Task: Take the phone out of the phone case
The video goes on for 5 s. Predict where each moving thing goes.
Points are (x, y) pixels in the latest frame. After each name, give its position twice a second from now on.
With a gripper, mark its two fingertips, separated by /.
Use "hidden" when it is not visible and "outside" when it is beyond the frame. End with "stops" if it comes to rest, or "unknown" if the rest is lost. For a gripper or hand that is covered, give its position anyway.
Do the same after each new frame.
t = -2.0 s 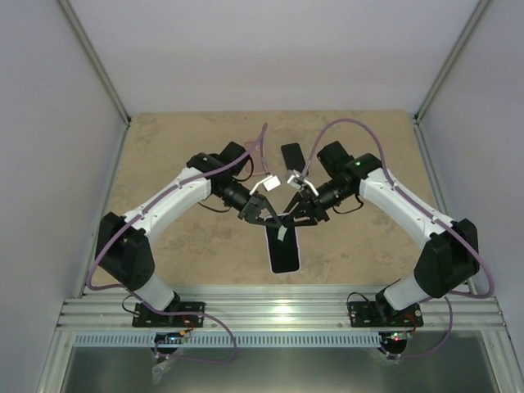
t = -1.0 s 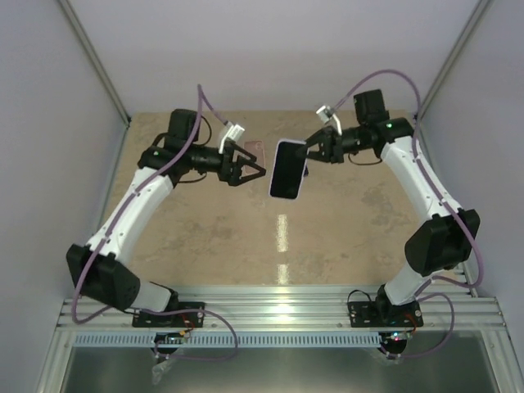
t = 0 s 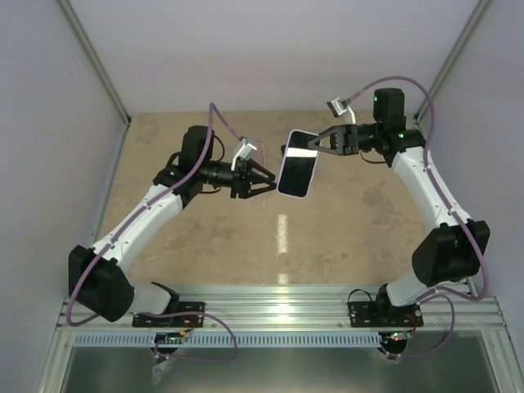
black smartphone: (298, 164) (298, 164) (286, 174) (285, 168) (281, 161) (280, 158) (286, 153) stops
lavender phone case: (298, 164) (298, 164) (286, 174) (285, 168) (281, 161) (280, 158) (286, 153) stops
robot's left gripper: (275, 179)/(276, 187) (276, 180)/(276, 191) (281, 174)/(280, 179) (281, 175)/(281, 175) (276, 159)/(276, 160) (275, 161)/(275, 162) (265, 177)/(265, 182) (271, 182)/(272, 186) (272, 181)/(272, 183) stops
robot's right gripper: (309, 144)/(308, 144) (309, 144)/(308, 144) (294, 155)/(294, 154) (295, 154)/(291, 152) (286, 168)/(283, 167) (283, 163)/(282, 162) (291, 156)/(290, 156) stops

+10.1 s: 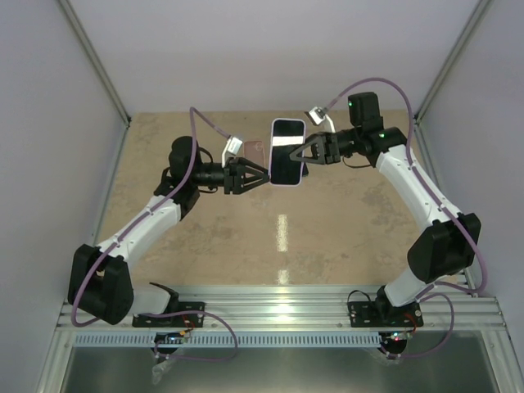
black smartphone: (287, 152) (288, 150) (282, 155) (282, 157) (279, 155) (271, 153) (260, 150) (260, 154) (260, 158) (260, 160) (261, 164)
lavender phone case: (287, 152) (288, 150) (282, 154) (282, 157) (278, 155) (270, 154) (259, 153) (259, 155) (258, 160) (257, 162) (257, 166)
robot's left gripper: (269, 173)/(269, 178) (268, 170)/(269, 175) (272, 167)/(271, 170) (270, 169)/(269, 169) (268, 166)/(268, 166) (260, 163)/(261, 163) (252, 162)/(253, 160) (253, 161)/(254, 159) (253, 163)/(253, 160) (253, 165)/(253, 162) (253, 169)/(253, 167)
robot's right gripper: (290, 156)/(289, 156) (290, 155)/(289, 154) (285, 159)/(284, 159) (284, 163)/(283, 163) (281, 162)/(281, 160) (289, 149)/(300, 141) (265, 156)/(279, 134) (252, 176)/(260, 156) (255, 168)/(261, 152) (257, 167)/(260, 156) (258, 167)/(259, 164)

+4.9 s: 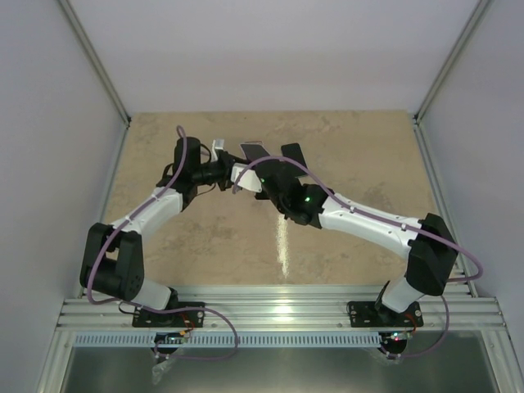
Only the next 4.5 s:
black smartphone: (261, 163) (264, 166) (294, 162) (330, 158) (331, 160) (325, 161) (319, 156) stops
lavender phone case: (257, 165) (253, 167) (232, 161) (233, 145) (229, 156) (228, 161) stops
robot's left gripper: (253, 167)/(253, 165) (250, 173)/(251, 172) (225, 172)/(227, 171) (223, 153)/(225, 153) (219, 162)/(221, 162) (215, 167)/(231, 162) (214, 168)/(234, 161) (214, 168)/(234, 161) (207, 154)/(229, 150) (188, 148)/(215, 150)
robot's right gripper: (258, 165)/(259, 163) (262, 164)/(263, 162) (290, 141)/(292, 139) (338, 150)/(340, 148) (339, 155)/(340, 153) (331, 160)/(332, 158) (316, 166)/(318, 161) (312, 177)/(319, 162) (309, 160)/(327, 135) (351, 138)/(382, 121)

